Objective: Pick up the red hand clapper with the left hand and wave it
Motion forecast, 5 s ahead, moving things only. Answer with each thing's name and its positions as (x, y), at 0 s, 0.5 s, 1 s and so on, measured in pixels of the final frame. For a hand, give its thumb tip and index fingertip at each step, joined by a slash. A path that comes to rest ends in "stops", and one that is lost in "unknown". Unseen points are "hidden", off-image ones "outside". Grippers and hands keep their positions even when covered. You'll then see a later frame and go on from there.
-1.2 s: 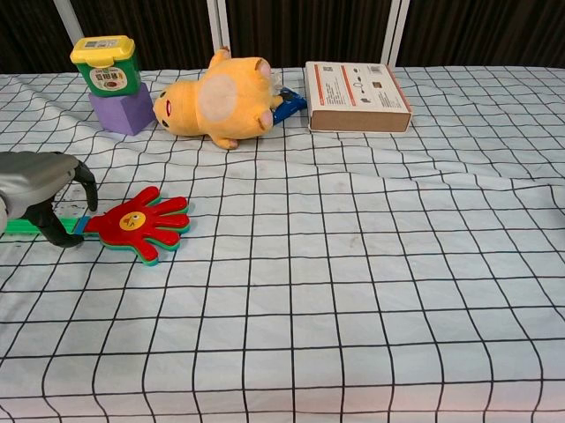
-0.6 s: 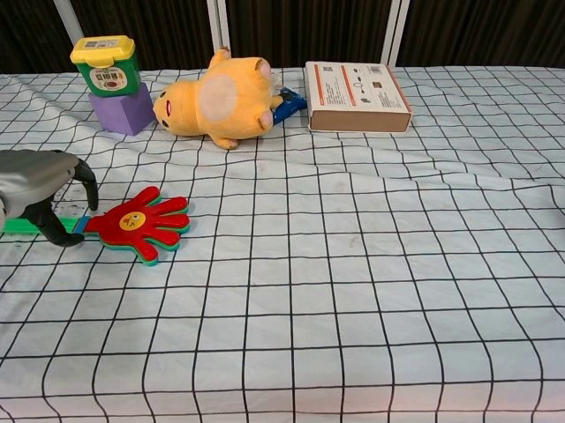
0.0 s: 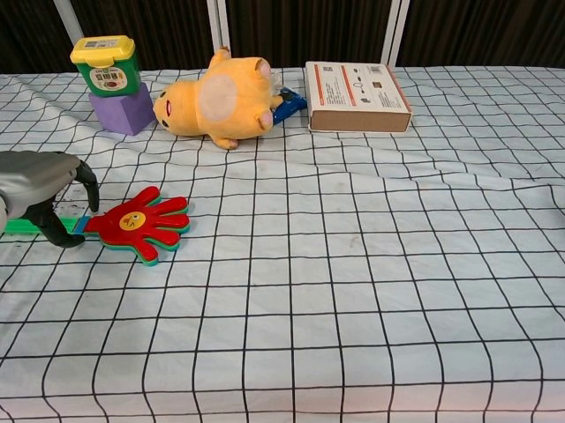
red hand clapper with green handle: (104, 226) (104, 225) (108, 216) (126, 182) (157, 137) (161, 29) (96, 48) (80, 97) (137, 11) (87, 75) (106, 74)
left robot hand: (84, 239)/(94, 210) (84, 238)/(95, 210) (90, 229)/(98, 206) (110, 201)/(111, 175) (139, 156)/(143, 126) (133, 61)/(126, 10) (63, 73)/(59, 27) (39, 107)/(43, 81) (95, 17)/(89, 7) (50, 90)/(51, 52) (68, 90)/(74, 52)

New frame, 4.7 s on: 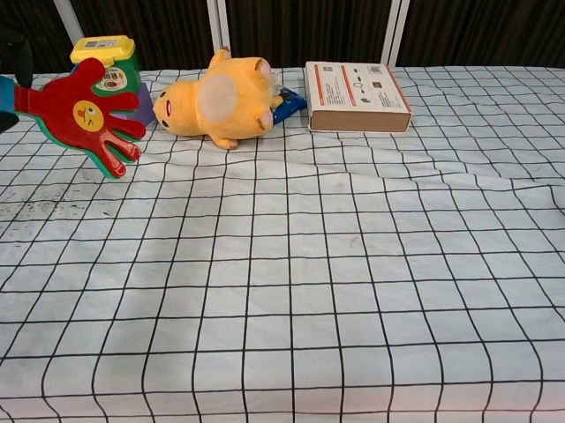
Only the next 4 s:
red hand clapper with green handle: (60, 109) (137, 51) (122, 74) (85, 111) (157, 21) (163, 105) (142, 182) (129, 229) (129, 229)
left robot hand: (18, 119)/(25, 85) (102, 71)/(108, 29) (88, 93)/(94, 56) (46, 122)/(51, 94) (119, 36)/(116, 15) (132, 125)/(143, 81) (97, 189)/(122, 118) (76, 227)/(109, 140) outside

